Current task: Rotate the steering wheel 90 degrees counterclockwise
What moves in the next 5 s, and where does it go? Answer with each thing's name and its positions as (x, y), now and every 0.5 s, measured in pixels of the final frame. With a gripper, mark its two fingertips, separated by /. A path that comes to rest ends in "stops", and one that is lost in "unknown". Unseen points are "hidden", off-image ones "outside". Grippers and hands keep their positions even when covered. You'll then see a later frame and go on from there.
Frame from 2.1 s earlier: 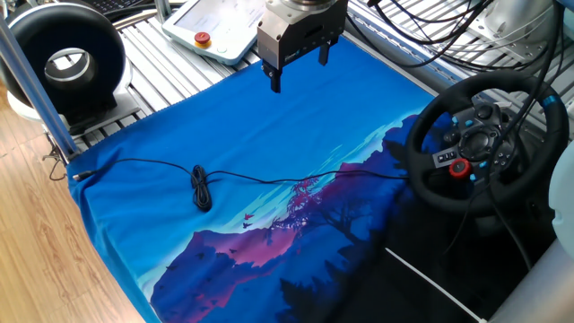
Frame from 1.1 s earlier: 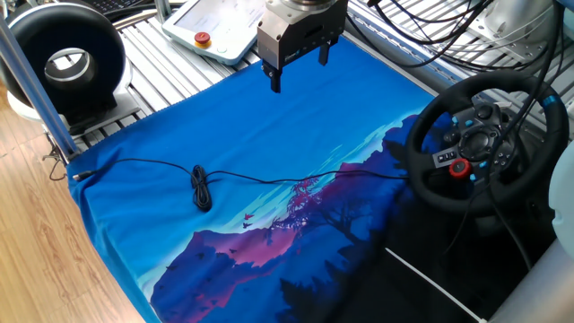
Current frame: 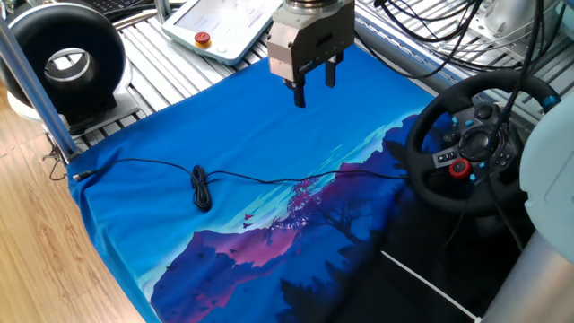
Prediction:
robot gripper: (300, 107)/(330, 86) (312, 110)/(331, 95) (341, 116)/(344, 113) (377, 130)/(380, 126) (406, 149)/(409, 144) (412, 159)/(415, 154) (407, 161)/(410, 157) (403, 162)/(407, 155) (401, 166)/(411, 144) (405, 159)/(418, 125) (410, 154)/(423, 121)

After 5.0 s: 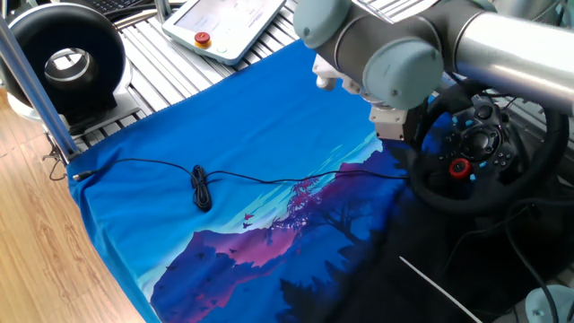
robot gripper: (410, 154)/(423, 121) (409, 161)/(422, 128) (412, 164)/(424, 131) (419, 162)/(428, 132) (422, 162)/(429, 139) (426, 164)/(429, 150) (431, 173)/(435, 161) (446, 176)/(449, 167) (463, 174)/(465, 167) (445, 163)/(447, 157) (435, 166)/(438, 161)

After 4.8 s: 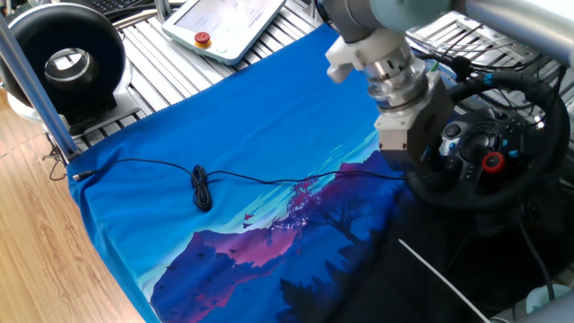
robot gripper: (435, 161)/(438, 155) (436, 174)/(438, 169) (448, 179)/(451, 174) (466, 178)/(469, 172) (478, 172)/(481, 167) (467, 163)/(470, 158) (444, 153)/(447, 149) (430, 137)/(432, 133) (423, 115)/(426, 110) (409, 111)/(412, 107) (396, 112)/(399, 107)

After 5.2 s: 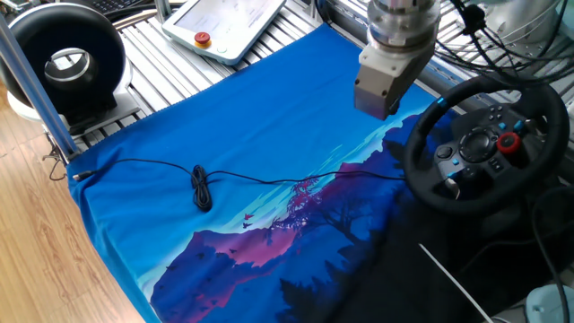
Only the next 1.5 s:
robot gripper: (391, 113)/(394, 109) (378, 115)/(381, 110) (358, 113)/(361, 109) (346, 118)/(349, 113)

